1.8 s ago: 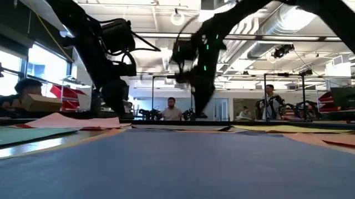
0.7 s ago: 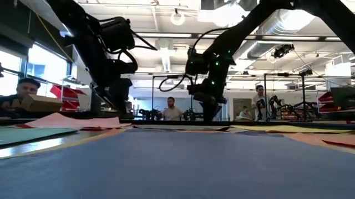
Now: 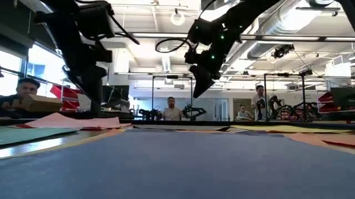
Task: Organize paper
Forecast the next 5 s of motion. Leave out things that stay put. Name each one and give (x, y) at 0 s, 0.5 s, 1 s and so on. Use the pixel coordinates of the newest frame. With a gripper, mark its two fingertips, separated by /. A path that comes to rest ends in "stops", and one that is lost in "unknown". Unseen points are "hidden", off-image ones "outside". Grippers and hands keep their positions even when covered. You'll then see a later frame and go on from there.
pink paper sheet: (71, 122) (71, 122) (71, 122) (70, 122) (67, 123) (63, 125) stops
left gripper: (98, 105)/(101, 103) (87, 109)/(90, 107) (95, 114)/(100, 113) (114, 125)/(118, 123) (120, 128)/(124, 127) (106, 127)/(109, 126) (79, 125)/(83, 123) (58, 121)/(62, 119) (25, 131)/(29, 130) (27, 130)/(31, 129) (28, 128)/(32, 127)

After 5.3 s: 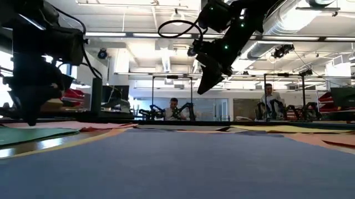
left gripper: (29, 128)/(33, 126) (85, 112)/(89, 110) (124, 120)/(128, 119) (125, 124)/(128, 122) (125, 100)/(128, 98) (125, 77)/(127, 75) (126, 55)/(129, 51) (123, 38)/(123, 33) (120, 30)/(120, 24) (114, 35)/(114, 30) (107, 40)/(109, 35)
right gripper: (197, 93)/(200, 94) (196, 92)/(198, 93) (195, 92)/(198, 93) (198, 87)/(201, 88) (212, 61)/(214, 62) (225, 35)/(228, 37) (220, 22)/(222, 23) (209, 13)/(211, 16) (202, 24)/(203, 28) (204, 39)/(206, 43) (206, 55)/(209, 59)

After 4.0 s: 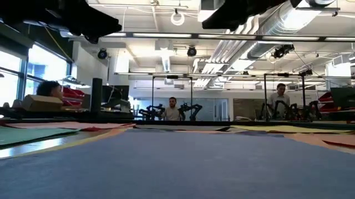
left gripper: (120, 30)/(120, 24) (114, 35)/(114, 30) (107, 40)/(109, 35) (111, 77)/(113, 73) (118, 100)/(120, 94) (121, 93)/(122, 88) (129, 78)/(130, 73) (138, 77)/(140, 71) (138, 84)/(141, 79) (130, 111)/(133, 109) (129, 127)/(134, 124)
right gripper: (202, 24)/(203, 28) (204, 39)/(206, 43) (206, 55)/(209, 59) (230, 82)/(234, 85) (228, 95)/(233, 98) (213, 88)/(217, 91) (195, 80)/(199, 82) (186, 83)/(189, 86) (187, 90)/(191, 93) (199, 112)/(205, 115) (210, 121)/(218, 123)

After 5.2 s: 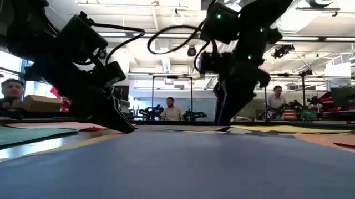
yellow paper sheet: (143, 144) (143, 144) (143, 144) (143, 144) (143, 145) (143, 144) (137, 145) (134, 134) (136, 114) (140, 105) (144, 93)
blue paper sheet: (186, 162) (187, 162) (193, 163) (195, 163) (196, 163) (197, 163) (195, 163) (190, 160) (182, 156) stops
orange paper sheet: (201, 145) (202, 145) (210, 145) (212, 145) (215, 145) (216, 145) (214, 145) (208, 141) (199, 133) (202, 129) (200, 132)
left gripper: (129, 133)/(135, 130) (129, 133)/(135, 130) (129, 134)/(135, 130) (128, 133)/(133, 130) (127, 133)/(132, 130) (126, 132)/(131, 130) (117, 133)/(122, 130) (119, 111)/(122, 107) (131, 74)/(133, 70) (133, 57)/(135, 53) (130, 30)/(131, 24)
right gripper: (215, 125)/(223, 127) (234, 131)/(241, 132) (239, 123)/(245, 124) (224, 123)/(230, 124) (209, 124)/(215, 125) (201, 124)/(206, 126) (200, 120)/(204, 122) (190, 108)/(193, 110) (174, 93)/(177, 96) (172, 86)/(175, 88) (168, 61)/(170, 64)

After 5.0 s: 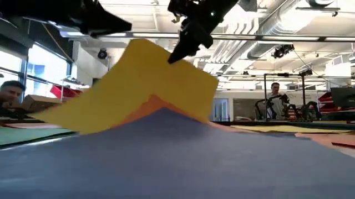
yellow paper sheet: (144, 93) (231, 104) (270, 113) (264, 117) (264, 117) (270, 121) (277, 126) (280, 129) stops
blue paper sheet: (181, 155) (182, 161) (182, 161) (182, 161) (182, 161) (182, 161) (182, 161) (182, 161) (181, 162) (178, 163) (175, 163)
orange paper sheet: (200, 132) (217, 142) (217, 145) (217, 145) (217, 145) (217, 145) (217, 145) (217, 145) (215, 145) (210, 145) (207, 145)
left gripper: (130, 30)/(131, 24) (125, 36)/(126, 30) (125, 45)/(127, 39) (126, 56)/(128, 50) (125, 57)/(127, 52) (123, 64)/(125, 58) (118, 77)/(120, 72) (109, 86)/(115, 82) (80, 118)/(100, 110) (42, 163)/(82, 149) (37, 150)/(76, 138)
right gripper: (168, 61)/(170, 64) (229, 83)/(232, 84) (261, 102)/(263, 103) (250, 107)/(252, 108) (251, 108)/(254, 108) (257, 112)/(267, 113) (253, 101)/(271, 107) (260, 88)/(274, 97) (287, 107)/(300, 112) (268, 122)/(280, 126) (235, 129)/(245, 129)

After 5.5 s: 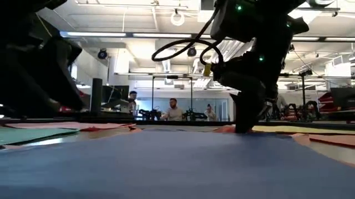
blue paper sheet: (175, 163) (223, 144) (221, 161) (208, 165) (201, 165) (200, 165) (200, 165) (200, 165) (200, 165) (200, 165) (203, 165)
orange paper sheet: (210, 144) (247, 108) (316, 121) (341, 135) (342, 132) (338, 129) (343, 135) (342, 136) (339, 138) stops
salmon paper sheet: (128, 158) (136, 154) (142, 156) (140, 155) (136, 155) stops
left gripper: (53, 114)/(82, 107) (61, 128)/(87, 116) (137, 143)/(152, 128) (125, 155)/(143, 138) (111, 159)/(132, 141) (107, 160)/(128, 142) (108, 156)/(128, 139) (110, 138)/(127, 126) (91, 110)/(109, 105) (40, 155)/(70, 141) (52, 158)/(82, 146)
right gripper: (237, 132)/(244, 133) (246, 72)/(250, 74) (337, 81)/(338, 84) outside outside outside outside outside (321, 99)/(330, 103) (221, 104)/(225, 106) (191, 127)/(202, 127)

